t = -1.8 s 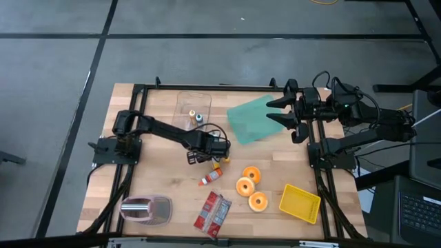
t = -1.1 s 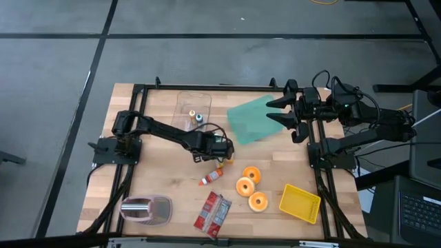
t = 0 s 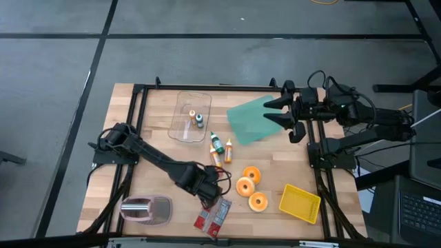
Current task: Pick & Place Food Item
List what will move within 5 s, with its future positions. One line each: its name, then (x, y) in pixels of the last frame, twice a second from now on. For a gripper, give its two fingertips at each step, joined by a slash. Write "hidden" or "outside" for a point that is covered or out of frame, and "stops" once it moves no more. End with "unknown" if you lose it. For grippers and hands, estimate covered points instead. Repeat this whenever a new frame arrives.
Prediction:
red squeeze bottle: (211, 177) hidden hidden hidden hidden hidden hidden (198, 110) (192, 118) (186, 126) (185, 125)
robot's left gripper: (203, 182)/(208, 189) (206, 179)/(210, 187) (204, 180)/(208, 187) (202, 180)/(206, 186) (203, 179)/(207, 184) (204, 184)/(207, 188) (198, 162)/(202, 166) (191, 128)/(195, 130) (182, 124)/(186, 125) (177, 131)/(182, 133) (174, 130)/(179, 131)

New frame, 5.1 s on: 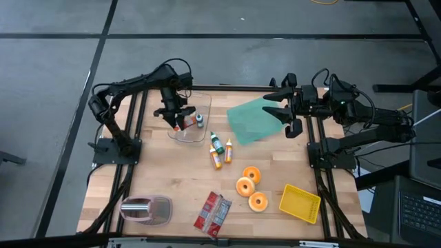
red squeeze bottle: (185, 125) (193, 116) (204, 72) (200, 33) (189, 58) hidden hidden hidden hidden hidden (185, 127)
robot's left gripper: (178, 132)/(182, 132) (176, 134)/(180, 135) (198, 81)/(201, 83) (190, 37)/(195, 42) (176, 53)/(177, 59) (180, 88)/(179, 93) (183, 118)/(180, 123) (183, 122)/(180, 126) (183, 120)/(180, 126) (187, 117)/(182, 125) (231, 112)/(234, 121)
robot's right gripper: (263, 107)/(262, 97) (263, 107)/(262, 97) (263, 107)/(262, 96) (262, 101)/(263, 91) (267, 88)/(268, 79) (277, 72)/(278, 66) stops

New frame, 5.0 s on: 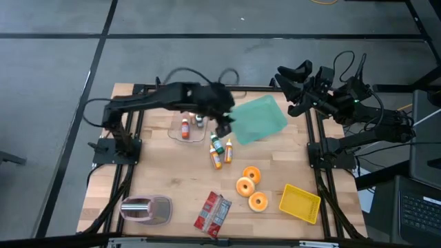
amber squeeze bottle: (228, 152) (228, 152) (228, 152) (228, 152) (228, 152) (228, 152) (228, 152) (228, 152) (235, 150) stops
robot's left gripper: (231, 112)/(234, 121) (252, 124)/(257, 130) (239, 136)/(245, 140) (219, 151)/(226, 151) (220, 164)/(230, 163) (214, 170)/(224, 169) (208, 170)/(219, 169) (213, 166)/(223, 164) (219, 163)/(228, 161) (222, 165)/(227, 165) (235, 141)/(238, 141)
robot's right gripper: (275, 74)/(277, 67) (275, 77)/(280, 71) (290, 101)/(295, 95) (292, 103)/(297, 97) (291, 103)/(297, 97) (291, 103)/(297, 97) (291, 103)/(296, 97) (289, 105)/(295, 98) (289, 105)/(294, 99) (289, 105)/(294, 99) (284, 103)/(290, 97)

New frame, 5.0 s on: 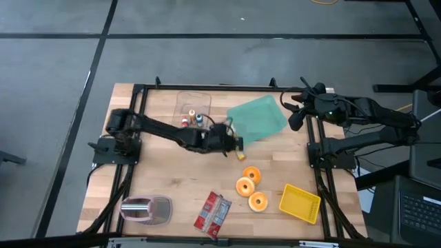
yellow squeeze bottle: hidden (197, 94) hidden (175, 116) (176, 121) (178, 125) stops
robot's left gripper: (235, 141)/(238, 141) (199, 101)/(203, 102) (176, 104)/(180, 105) (177, 119)/(180, 120) (174, 124)/(179, 125) (178, 122)/(184, 122) (191, 109)/(197, 110) (212, 110)/(215, 117) (230, 128)/(229, 137) (225, 137)/(222, 145) (223, 138)/(221, 145)
robot's right gripper: (284, 103)/(290, 97) (279, 99)/(285, 93) (276, 94)/(282, 89) (270, 96)/(277, 91) (270, 95)/(276, 90) (270, 95)/(276, 90) (270, 95)/(276, 90) (270, 94)/(276, 89) (268, 96)/(274, 91) stops

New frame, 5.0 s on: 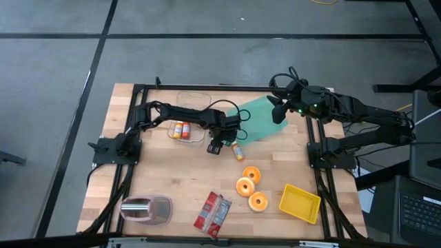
green squeeze bottle: (220, 140) (220, 120) (219, 99) (204, 103) (189, 106) (185, 109) (188, 111) stops
robot's left gripper: (223, 138)/(221, 145) (224, 141)/(224, 145) (221, 105)/(223, 109) (186, 93)/(189, 95) (181, 108)/(184, 109) (184, 105)/(191, 107) (202, 93)/(208, 99) (228, 128)/(227, 137) (236, 149)/(232, 156) (240, 154)/(234, 160) (241, 153)/(236, 158)

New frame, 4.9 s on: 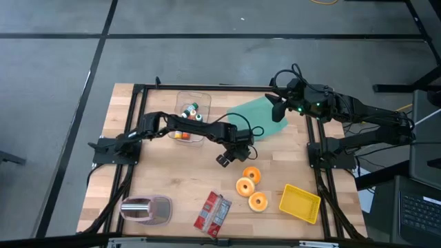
amber squeeze bottle: hidden hidden (227, 156) (229, 152) (235, 134) (225, 102) (207, 86) (192, 103) (183, 118) (190, 122) (196, 125)
orange squeeze bottle: (193, 117) (193, 117) (193, 117) (193, 117) (193, 117) (193, 117) (193, 117) (193, 116) (194, 115) (199, 111) (203, 108)
robot's left gripper: (242, 153)/(237, 158) (239, 154)/(235, 159) (235, 159)/(232, 164) (240, 152)/(239, 156) (246, 139)/(245, 143) (238, 96)/(239, 100) (206, 85)/(208, 88) (185, 105)/(188, 107) (189, 107)/(194, 107) (191, 86)/(193, 88) (192, 99)/(191, 104)
robot's right gripper: (265, 95)/(271, 90) (265, 95)/(271, 90) (265, 96)/(270, 91) (265, 96)/(270, 91) (264, 92)/(269, 86) (264, 92)/(269, 86) (264, 91)/(269, 86) (262, 92)/(267, 87) (260, 92)/(266, 86) (257, 93)/(262, 88) (244, 133)/(246, 128)

